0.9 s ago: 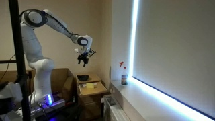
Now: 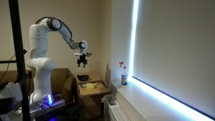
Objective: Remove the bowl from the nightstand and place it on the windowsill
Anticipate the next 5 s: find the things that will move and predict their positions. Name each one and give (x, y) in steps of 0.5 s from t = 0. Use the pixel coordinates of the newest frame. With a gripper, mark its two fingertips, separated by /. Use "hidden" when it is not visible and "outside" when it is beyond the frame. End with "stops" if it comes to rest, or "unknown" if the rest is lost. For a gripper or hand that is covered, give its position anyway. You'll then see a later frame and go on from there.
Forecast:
black bowl: (83, 78) (83, 78) (83, 78) (83, 78) (83, 78) (83, 78) (83, 78) (83, 78) (83, 78) (83, 77) (86, 73)
gripper: (85, 67)/(79, 67) (91, 67)/(86, 67) (85, 71)/(81, 70) (84, 73)/(81, 71) (85, 73)/(82, 71) (88, 77)/(85, 75) (89, 78)/(85, 76) (90, 80)/(87, 78) (88, 79)/(87, 78) (88, 79)/(87, 79) (88, 74)/(88, 74)

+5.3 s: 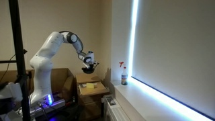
black bowl: (88, 71) (93, 73) (95, 75) (101, 78) (114, 78) (124, 85) (127, 88) (128, 87) stops
spray bottle with red trigger: (124, 76) (124, 76) (124, 76) (124, 76) (127, 76) (135, 80) (138, 82) stops
gripper: (92, 72)/(92, 72) (97, 75)/(97, 75) (98, 77)/(98, 77) (100, 80)/(100, 80) (114, 81)/(114, 81) (124, 87)/(124, 87) (124, 91)/(124, 91) (125, 90)/(126, 89) (123, 90)/(126, 88) (120, 87)/(124, 84) (120, 83)/(125, 81)

